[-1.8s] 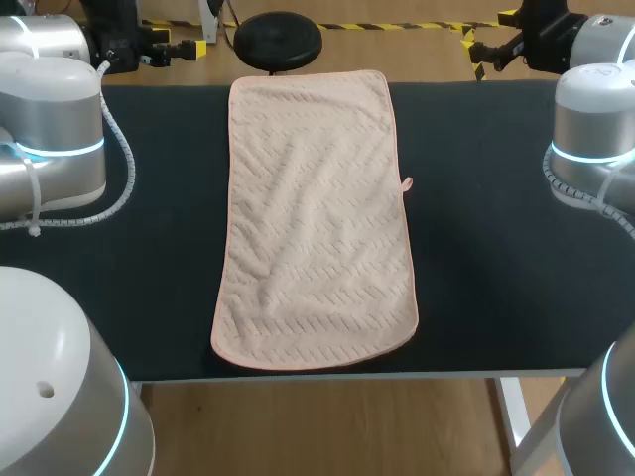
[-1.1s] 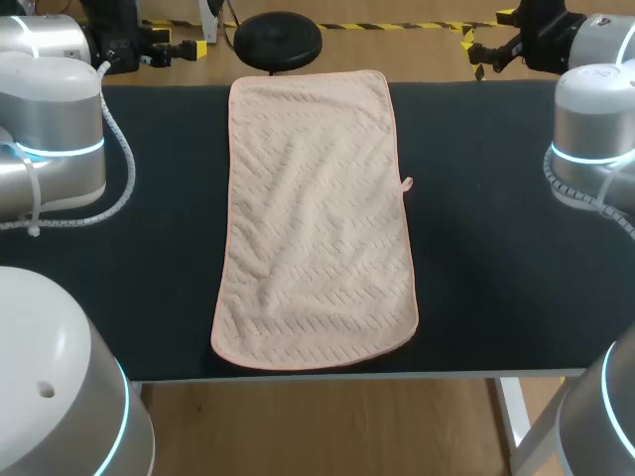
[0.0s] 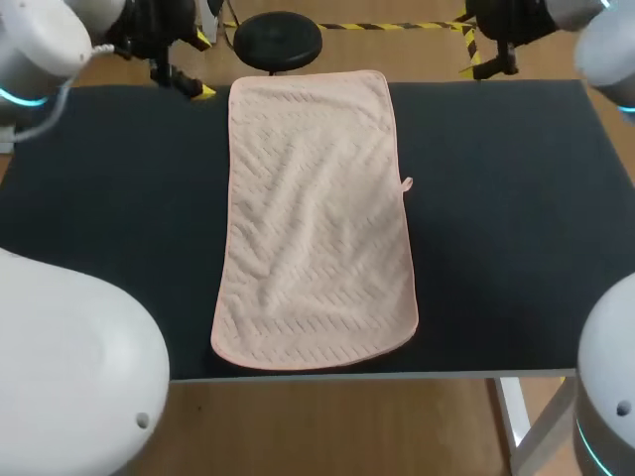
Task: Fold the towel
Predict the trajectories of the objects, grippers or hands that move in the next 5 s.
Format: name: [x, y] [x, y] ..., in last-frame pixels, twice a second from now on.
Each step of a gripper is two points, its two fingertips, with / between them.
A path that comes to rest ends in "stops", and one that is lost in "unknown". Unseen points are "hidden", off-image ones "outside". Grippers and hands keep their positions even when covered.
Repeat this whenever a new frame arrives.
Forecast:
robot's left gripper: [210, 50]/[214, 92] [229, 72]/[218, 110] [248, 81]/[233, 116] [250, 93]/[241, 128] [256, 116]/[255, 150] [250, 151]/[251, 184] [244, 162]/[243, 194] [243, 166]/[242, 198] [246, 172]/[244, 203] [248, 176]/[246, 206] [247, 181]/[245, 208]
robot's right gripper: [459, 75]/[454, 27] [449, 84]/[426, 42] [437, 102]/[413, 67] [419, 108]/[408, 74] [407, 135]/[398, 98] [405, 162]/[398, 125] [394, 179]/[389, 146] [390, 191]/[385, 159] [393, 190]/[389, 159] [391, 195]/[387, 163] [391, 197]/[387, 166]

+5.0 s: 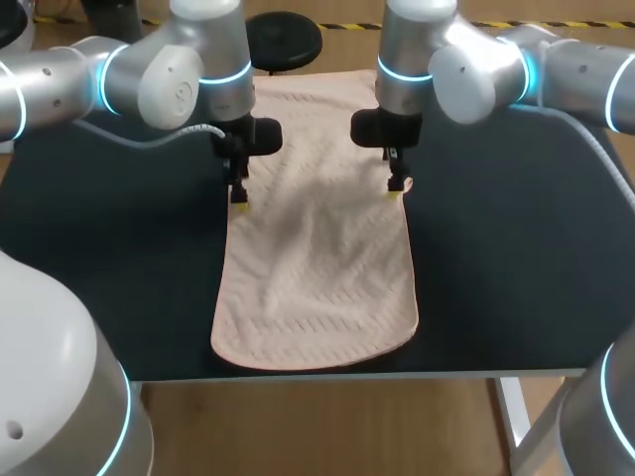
pink towel: [315, 220] [315, 220] [315, 220] [315, 219] [317, 209] [319, 151] [319, 103] [315, 70] [313, 46] [316, 66] [319, 111]
robot's left gripper: [247, 181]/[245, 208] [247, 190]/[247, 200] [246, 192]/[246, 192] [238, 179]/[238, 179] [231, 136]/[231, 137] [227, 64]/[227, 64] outside outside outside [218, 19]/[218, 20] [225, 77]/[225, 77]
robot's right gripper: [391, 197]/[387, 166] [393, 196]/[389, 172] [391, 182]/[390, 180] [399, 166]/[399, 165] [406, 122]/[406, 122] [423, 59]/[423, 58] outside outside outside [419, 4]/[419, 4] [420, 56]/[420, 55]

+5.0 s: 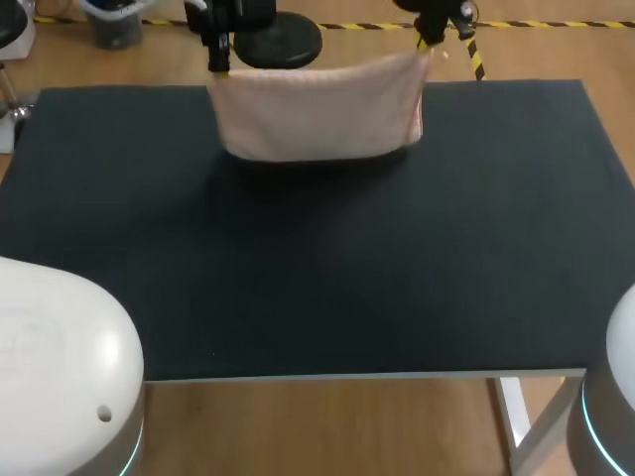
pink towel: [319, 111] [322, 136] [323, 156] [323, 157] [322, 161] stops
robot's left gripper: [225, 77]/[225, 77] [222, 121]/[222, 122] [236, 127]/[236, 127] [235, 126]/[235, 127] [237, 126]/[237, 126] [238, 120]/[239, 132] [231, 91]/[225, 117] [189, 91]/[186, 119] [171, 95]/[171, 130] stops
robot's right gripper: [420, 56]/[420, 55] [421, 95]/[421, 94] [413, 108]/[412, 107] [407, 111]/[407, 111] [403, 117]/[403, 117] [404, 121]/[399, 110] [408, 117]/[396, 88] [408, 117]/[395, 86] [415, 115]/[397, 84] [414, 115]/[396, 84] [431, 101]/[427, 73]

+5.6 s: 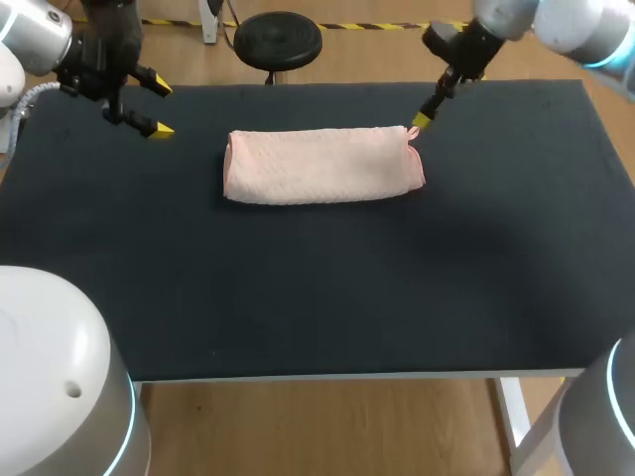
robot's right gripper: [415, 129]/[427, 113] [417, 134]/[435, 134] [416, 138]/[434, 156] [413, 137]/[434, 162] [412, 136]/[436, 158] [405, 140]/[428, 160] [401, 146]/[424, 164] [396, 146]/[418, 165] [394, 146]/[416, 166] [388, 147]/[410, 167] [394, 153]/[404, 161]

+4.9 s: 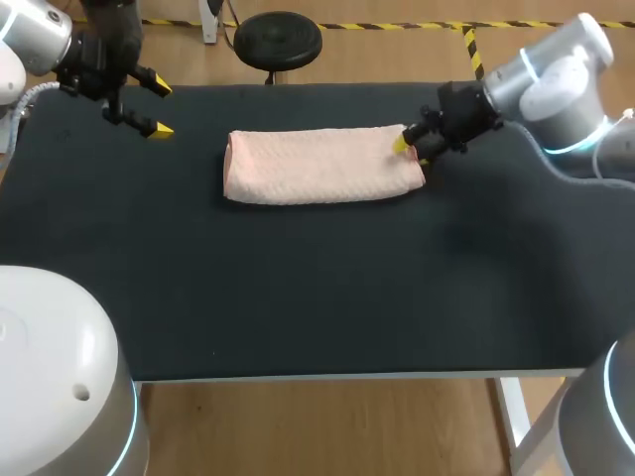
pink towel: [322, 166] [322, 163] [319, 159] [307, 154] [311, 156] [316, 160] [322, 165] stops
robot's right gripper: [392, 153]/[406, 164] [394, 142]/[395, 143] [371, 124]/[373, 124] [325, 111]/[326, 112] [322, 113]/[324, 113] [371, 132]/[373, 133] [388, 149]/[415, 164] [393, 156]/[424, 175] [392, 163]/[421, 183] [384, 162]/[411, 182] [373, 164]/[399, 185]

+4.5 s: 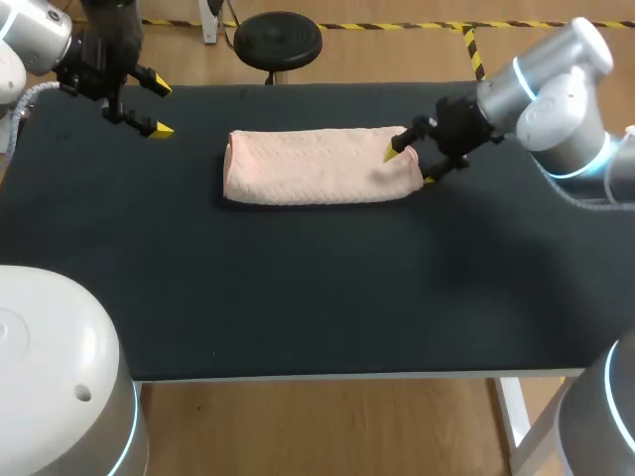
pink towel: [322, 166] [321, 166] [320, 166] [317, 164] [308, 161] [290, 160] [276, 161] stops
robot's right gripper: [384, 162]/[411, 182] [373, 164]/[399, 185] [365, 159]/[390, 179] [366, 167]/[382, 179] [362, 146]/[364, 147] [323, 147]/[325, 146] [281, 154]/[283, 152] [261, 162]/[268, 158] [247, 158]/[274, 144] [266, 142]/[293, 133] [263, 165]/[268, 162]

